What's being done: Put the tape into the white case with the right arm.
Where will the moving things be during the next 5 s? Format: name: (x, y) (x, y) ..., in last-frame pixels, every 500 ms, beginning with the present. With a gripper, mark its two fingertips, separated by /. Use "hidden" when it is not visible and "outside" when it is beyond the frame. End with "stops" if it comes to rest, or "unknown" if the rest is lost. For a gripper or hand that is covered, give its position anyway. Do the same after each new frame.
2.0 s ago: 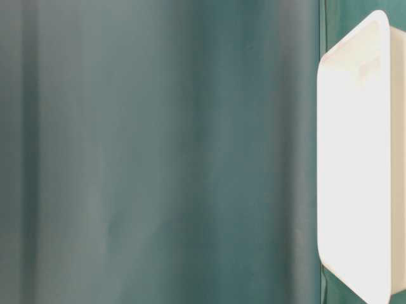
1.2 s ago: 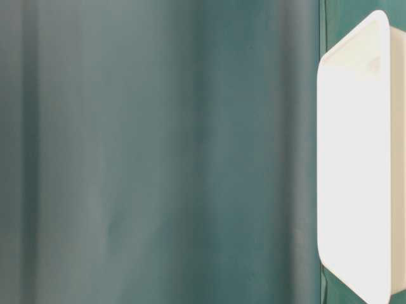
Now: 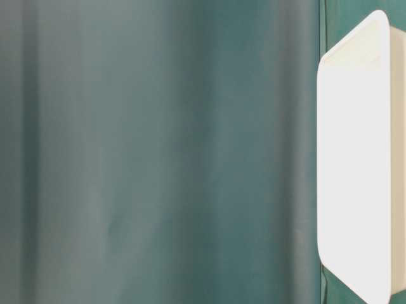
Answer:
robot's right gripper: outside outside outside outside/(343, 41) outside/(400, 183) outside outside outside outside outside outside

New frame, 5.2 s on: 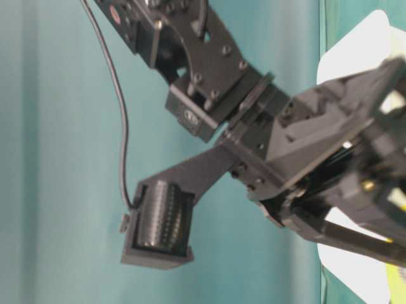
yellow tape roll: (403, 263) (358, 241) (330, 230) (347, 229) (375, 227) (381, 227) stops
robot's right gripper: outside (365, 251)/(359, 249) (335, 236)/(331, 233) (354, 239)/(337, 231) (362, 242)/(332, 228) (361, 170)/(330, 166) (350, 89)/(321, 98) (358, 23)/(329, 41) outside outside outside

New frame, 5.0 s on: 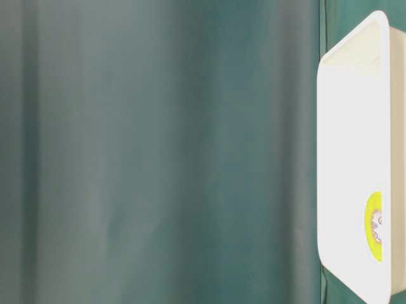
robot's right gripper: outside outside outside outside outside outside outside outside outside outside (345, 225)/(340, 223)

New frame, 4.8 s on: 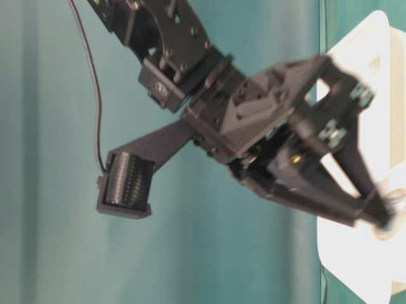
white tape roll: (392, 222) (318, 223) (317, 215) (316, 213) (350, 218) (355, 222) stops
robot's right gripper: (381, 219)/(375, 218) (304, 220)/(301, 218) (303, 211)/(301, 208) (303, 208)/(300, 206) (314, 216)/(291, 199) (326, 165)/(301, 154) (330, 72)/(304, 74) outside/(299, 10) outside outside outside

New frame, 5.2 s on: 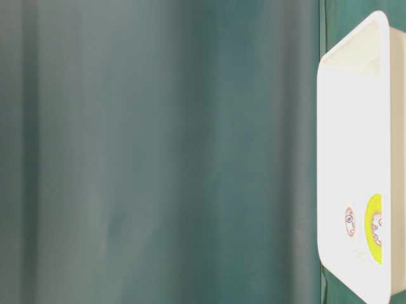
robot's right gripper: outside outside outside outside outside outside outside outside outside (340, 144)/(336, 143) (335, 149)/(332, 148)

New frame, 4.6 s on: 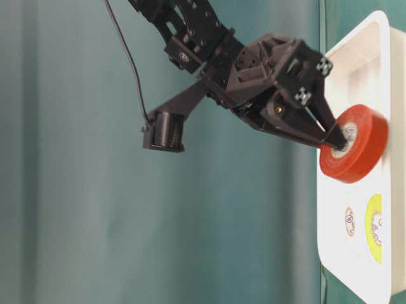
red tape roll: (353, 144) (353, 149) (361, 152) (370, 153) (379, 155) stops
robot's right gripper: (335, 145)/(332, 144) (337, 150)/(334, 148) (338, 150)/(332, 147) (359, 131)/(337, 124) (340, 33)/(319, 37) outside outside outside outside outside/(372, 7) outside/(389, 202)

